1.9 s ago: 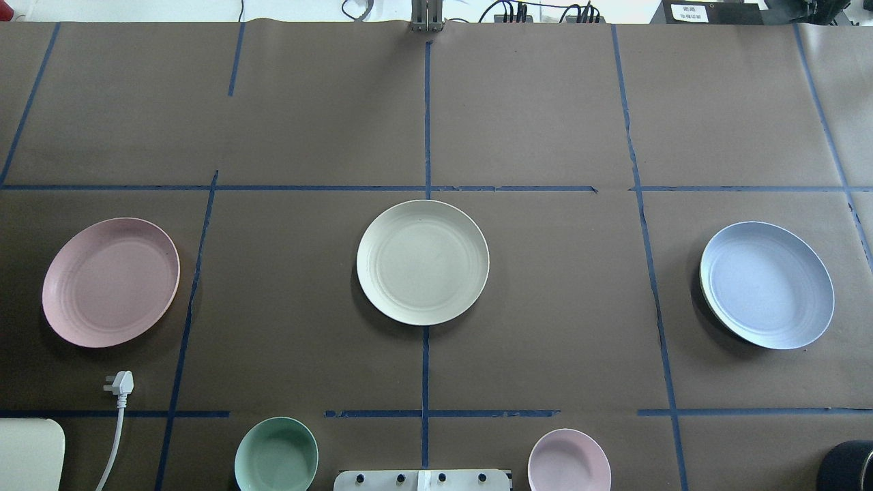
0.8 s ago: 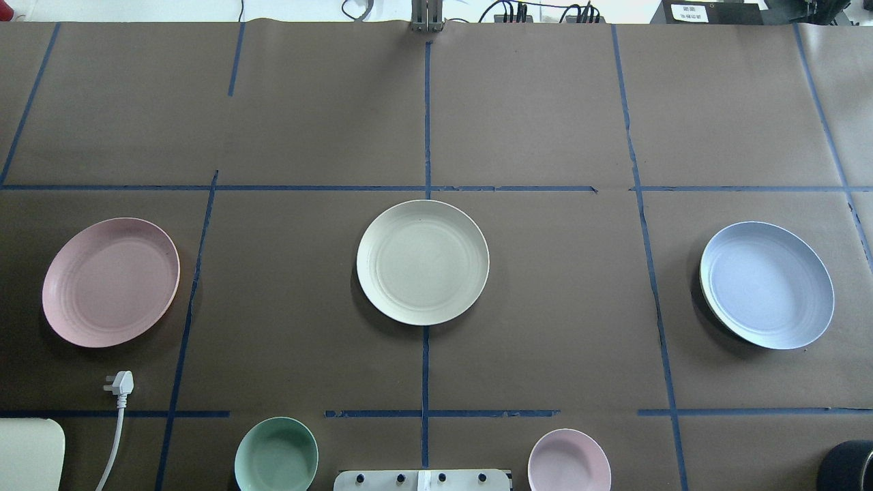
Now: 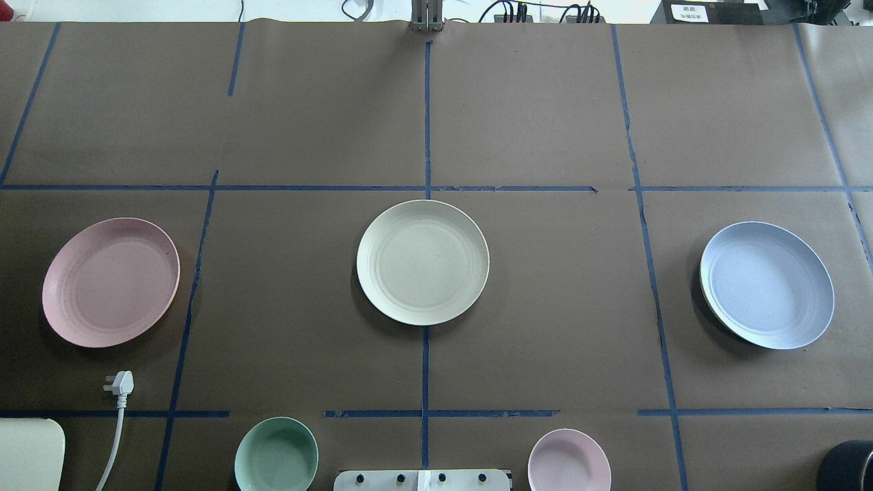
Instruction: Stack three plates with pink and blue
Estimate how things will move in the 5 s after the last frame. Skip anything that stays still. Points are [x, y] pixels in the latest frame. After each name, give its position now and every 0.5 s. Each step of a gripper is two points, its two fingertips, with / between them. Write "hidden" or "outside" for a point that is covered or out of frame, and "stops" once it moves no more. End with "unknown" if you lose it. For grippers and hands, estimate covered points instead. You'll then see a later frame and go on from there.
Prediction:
pink plate: [111, 281] [111, 281] [111, 281] [111, 281] [111, 281] [111, 281] [111, 281] [111, 281] [116, 280] [104, 271] [166, 216]
robot's left gripper: outside outside outside outside outside/[19, 253] [8, 278]/[56, 268] [17, 286]/[62, 278] [40, 284]/[56, 282] [50, 286]/[52, 286] [39, 286]/[40, 285] [79, 223]/[80, 222]

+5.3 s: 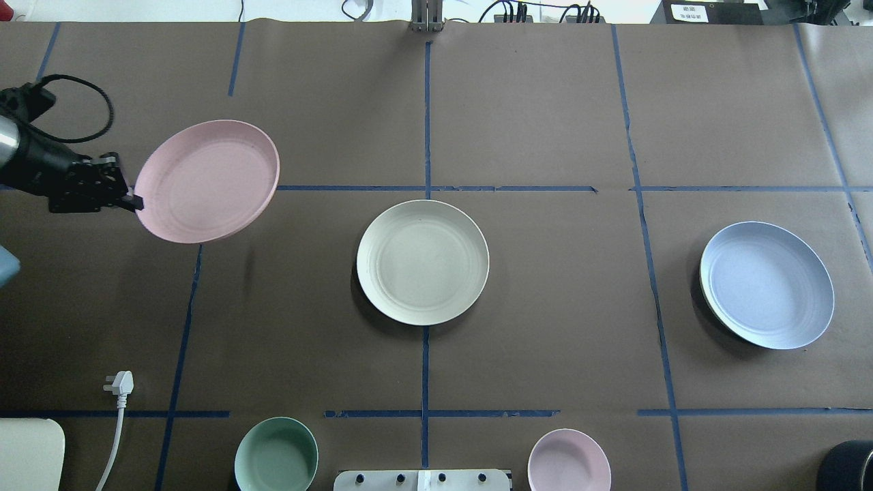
pink plate: [207, 181] [304, 207] [397, 234] [419, 261] [423, 269] [423, 261] stops
robot's left gripper: [138, 207]/[140, 206] [248, 221]/[250, 220] [333, 264]/[334, 263] [354, 291]/[355, 290] [352, 297]/[363, 290] [309, 285]/[357, 257] [247, 264]/[304, 240] [142, 256]/[204, 237] [91, 256]/[155, 241] [81, 256]/[145, 241] [79, 255]/[143, 239]
robot's right gripper: outside outside outside outside outside outside outside [834, 258]/outside [807, 273]/[852, 277] [804, 282]/[827, 284] [809, 283]/[815, 283]

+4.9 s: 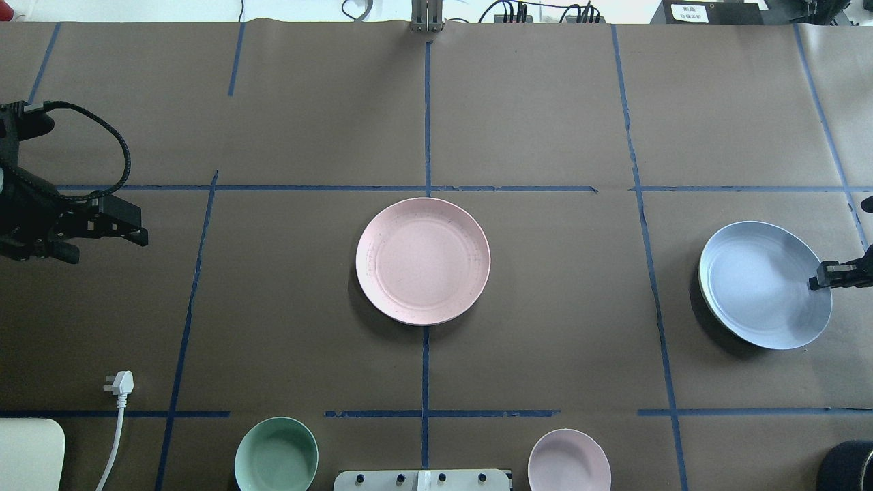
light blue plate: [765, 285] [744, 255] [718, 223] [597, 191] [454, 228] [432, 254] [424, 260] stops
robot's left gripper: [79, 255]/[144, 239] [66, 258]/[131, 241] outside/[57, 240] outside outside outside outside outside outside outside outside
robot's right gripper: [810, 283]/[816, 283] [807, 274]/[811, 274] [777, 223]/[780, 223] [658, 197]/[660, 198] [513, 240]/[515, 241] [488, 265]/[490, 266] [479, 259]/[494, 263] [490, 223]/[538, 238] [612, 206]/[668, 203] [783, 197]/[836, 184] outside

